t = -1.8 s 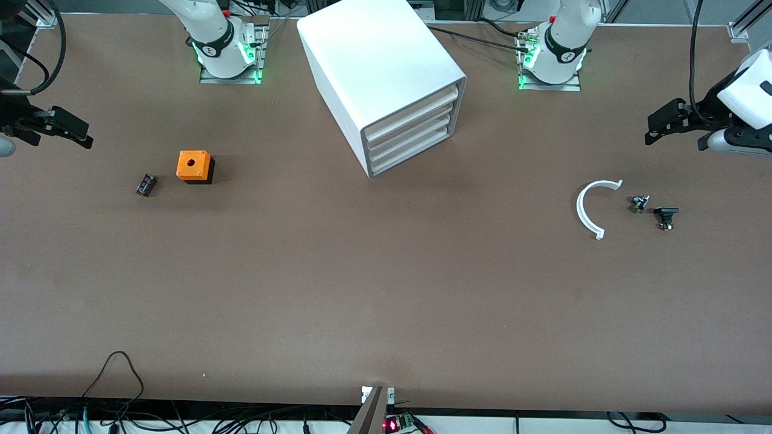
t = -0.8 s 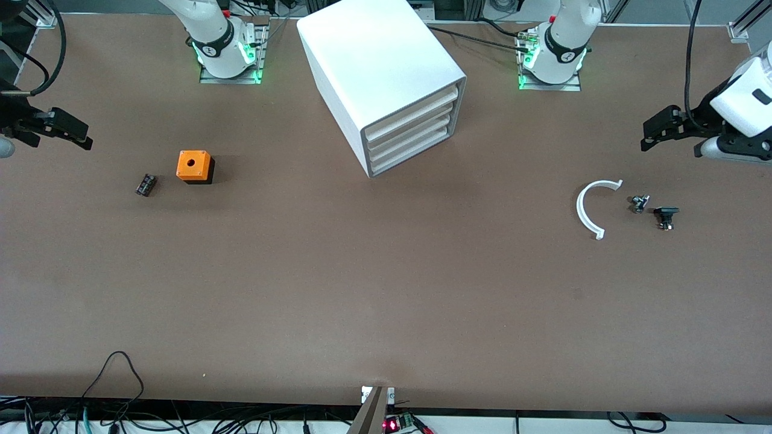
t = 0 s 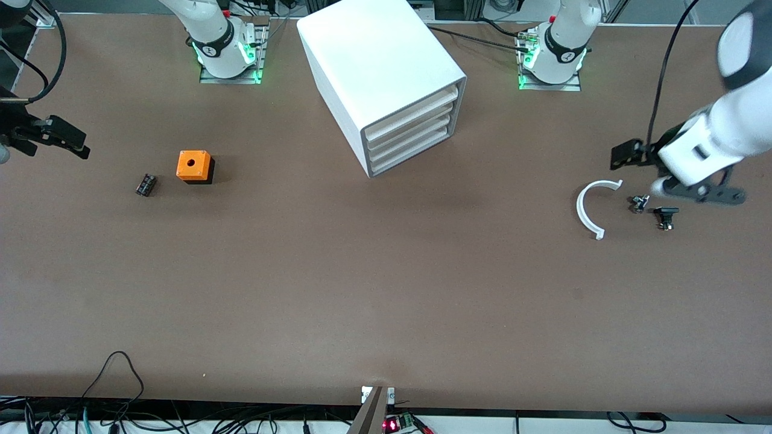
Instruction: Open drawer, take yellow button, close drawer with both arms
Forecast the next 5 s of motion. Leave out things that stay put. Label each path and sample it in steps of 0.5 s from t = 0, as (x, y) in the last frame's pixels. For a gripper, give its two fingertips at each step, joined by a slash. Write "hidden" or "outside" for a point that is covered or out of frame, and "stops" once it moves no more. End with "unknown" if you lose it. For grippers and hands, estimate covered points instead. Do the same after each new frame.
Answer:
white drawer: (394, 78) (394, 78) (394, 78) (394, 78) (394, 78) (415, 114) (432, 141) stops
robot's left gripper: (612, 166)/(656, 173) (546, 168)/(575, 177) (463, 131)/(481, 139) (429, 105)/(447, 115) (417, 97)/(427, 102) (436, 128)/(440, 130) (459, 167)/(468, 170) (526, 198)/(548, 207) (618, 186)/(657, 198) (664, 160)/(713, 160) (670, 162)/(721, 160)
robot's right gripper: (36, 152)/(85, 155) (33, 154)/(82, 157) (32, 159)/(81, 162) (37, 157)/(86, 160) (38, 155)/(87, 158) (37, 154)/(85, 157) (36, 154)/(84, 158) (37, 155)/(85, 158) (77, 167)/(124, 165) (172, 166)/(215, 151) (289, 182)/(325, 154)

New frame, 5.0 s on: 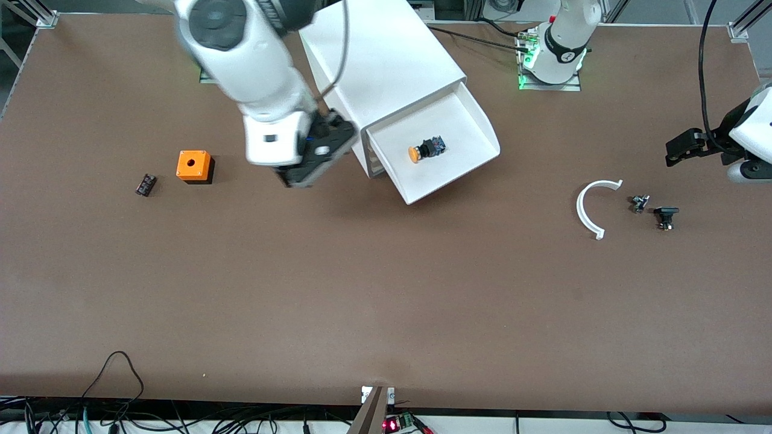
yellow button with black body: (427, 148) (427, 148) (427, 149) (427, 150) (427, 151) (426, 151) (428, 149) (406, 153) (342, 173) (264, 200) (186, 228)
robot's left gripper: (670, 162)/(721, 161) (669, 163)/(720, 162) (667, 164)/(718, 163) (668, 165)/(719, 163) (668, 166)/(719, 165) (671, 167)/(722, 165) (671, 167)/(722, 165) (672, 168)/(722, 166) (653, 185)/(700, 183) (547, 229)/(585, 223) (475, 210)/(507, 198)
robot's right gripper: (303, 183)/(338, 153) (400, 177)/(414, 140) (423, 168)/(423, 132) (427, 165)/(425, 130) (430, 165)/(427, 130) (432, 158)/(428, 135) (430, 156)/(428, 141) (428, 154)/(427, 138) (324, 204)/(334, 187) (207, 242)/(225, 236) (174, 239)/(190, 235)

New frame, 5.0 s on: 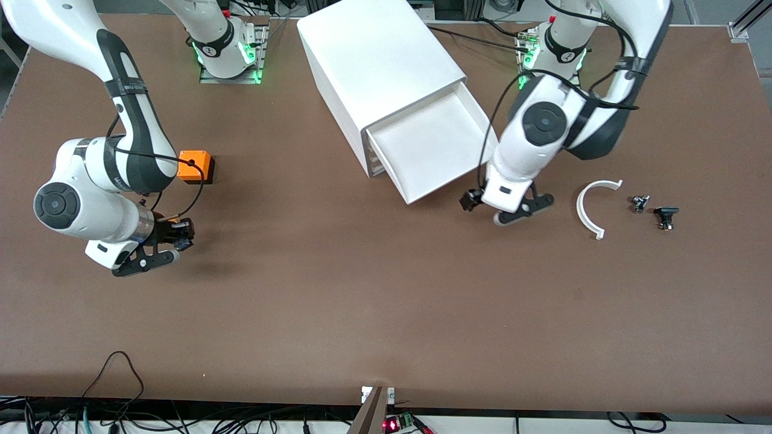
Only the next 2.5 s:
white drawer: (432, 141) (416, 114) (400, 88) (394, 78) stops
yellow button with black body: (179, 230) (191, 231) stops
robot's left gripper: (470, 207)/(501, 194) (436, 169)/(467, 156) (414, 128)/(446, 121) (422, 146)/(454, 137) (509, 208)/(545, 201) (617, 176)/(662, 175)
robot's right gripper: (173, 240)/(189, 236) (187, 239)/(202, 234) (172, 235)/(204, 230) (145, 220)/(184, 220) (120, 189)/(165, 192) (35, 185)/(82, 197)

